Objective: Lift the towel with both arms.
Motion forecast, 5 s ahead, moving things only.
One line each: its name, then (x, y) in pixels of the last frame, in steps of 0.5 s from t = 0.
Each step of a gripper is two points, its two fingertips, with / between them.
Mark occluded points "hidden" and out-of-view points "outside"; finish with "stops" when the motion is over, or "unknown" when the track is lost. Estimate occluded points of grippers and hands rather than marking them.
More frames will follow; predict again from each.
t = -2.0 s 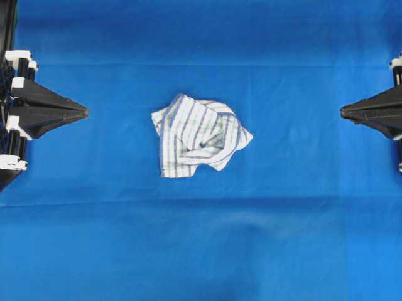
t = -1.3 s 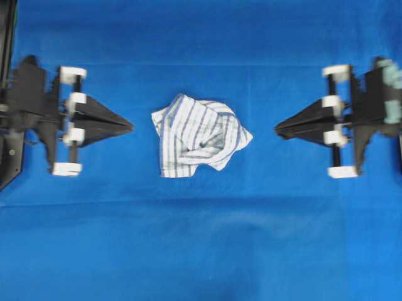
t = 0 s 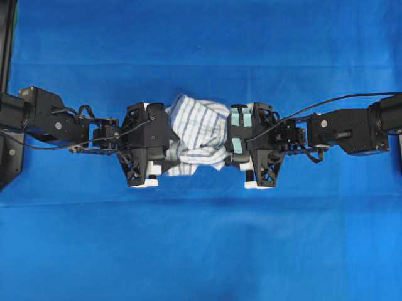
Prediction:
white towel with blue stripes: (198, 135) (198, 134) (201, 137) (202, 111) (198, 99) (201, 126) (215, 155) (215, 155) (215, 155) (214, 154) (212, 150)
robot's left gripper: (181, 142)/(181, 166) (177, 149)/(177, 153) (172, 131)/(172, 135) (155, 100)/(154, 105) (145, 85)/(144, 92) (147, 55)/(143, 122) (166, 91)/(161, 148) (193, 150)/(188, 194) (198, 170)/(193, 209) (196, 174)/(193, 202) (193, 184)/(192, 189)
robot's right gripper: (225, 166)/(224, 141) (225, 157)/(224, 143) (229, 138)/(229, 121) (244, 109)/(244, 88) (257, 95)/(257, 71) (256, 114)/(256, 50) (252, 133)/(254, 80) (240, 183)/(239, 141) (236, 194)/(234, 156) (236, 195)/(234, 159) (234, 182)/(234, 169)

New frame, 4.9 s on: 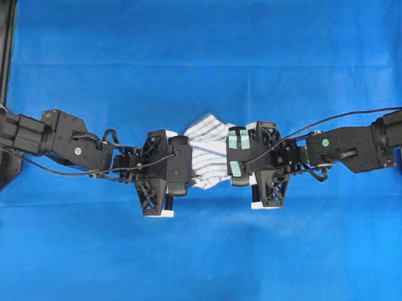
white towel with blue stripes: (212, 152) (208, 140) (204, 127) (200, 107) (200, 103) (226, 150) (229, 156) (229, 156) (229, 156) (227, 156) (225, 154)
robot's left gripper: (193, 184)/(192, 189) (191, 175)/(190, 181) (181, 146)/(181, 153) (156, 91)/(155, 100) (153, 88)/(152, 97) (153, 53)/(150, 120) (165, 76)/(163, 134) (185, 118)/(182, 165) (194, 144)/(190, 184) (195, 153)/(191, 189) (193, 169)/(193, 172)
robot's right gripper: (235, 182)/(234, 169) (228, 176)/(227, 161) (226, 146)/(226, 127) (235, 109)/(235, 86) (235, 104)/(236, 81) (233, 109)/(238, 46) (236, 123)/(242, 68) (248, 177)/(250, 133) (238, 202)/(239, 163) (233, 207)/(234, 170) (231, 194)/(231, 182)

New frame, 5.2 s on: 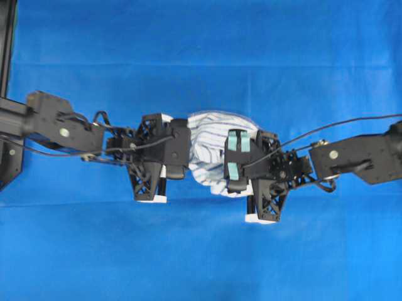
white towel with blue stripes: (223, 153) (203, 148) (200, 122) (203, 109) (208, 114) (221, 138) (227, 150) (226, 150) (225, 148) (223, 146) (221, 149)
robot's left gripper: (192, 167)/(192, 170) (172, 145)/(172, 148) (138, 104)/(138, 109) (128, 91)/(128, 96) (132, 80)/(129, 102) (134, 63)/(128, 129) (178, 124)/(172, 174) (205, 145)/(200, 187) (212, 147)/(208, 185) (210, 159)/(209, 163) (210, 156)/(210, 160)
robot's right gripper: (227, 191)/(228, 178) (224, 151)/(226, 136) (230, 101)/(233, 83) (233, 84)/(237, 64) (233, 85)/(237, 62) (230, 108)/(243, 44) (236, 173)/(245, 125) (253, 199)/(257, 159) (253, 198)/(257, 162) (253, 181)/(254, 169) (248, 178)/(250, 166)

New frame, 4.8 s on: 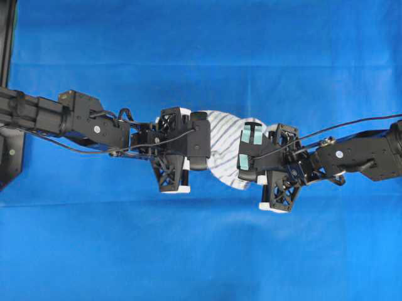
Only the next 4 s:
white towel with blue stripes: (222, 146) (218, 154) (209, 136) (206, 132) (202, 129) (203, 141) (203, 149) stops
robot's left gripper: (210, 159)/(209, 163) (203, 147)/(203, 152) (186, 123)/(185, 129) (166, 103)/(165, 111) (164, 86)/(161, 120) (155, 67)/(148, 130) (167, 90)/(162, 144) (167, 109)/(163, 155) (167, 122)/(164, 163)
robot's right gripper: (250, 181)/(251, 170) (250, 157)/(253, 143) (254, 127)/(258, 110) (255, 102)/(260, 82) (255, 102)/(260, 81) (250, 120)/(264, 56) (249, 141)/(260, 87) (248, 163)/(254, 116) (248, 172)/(252, 130)

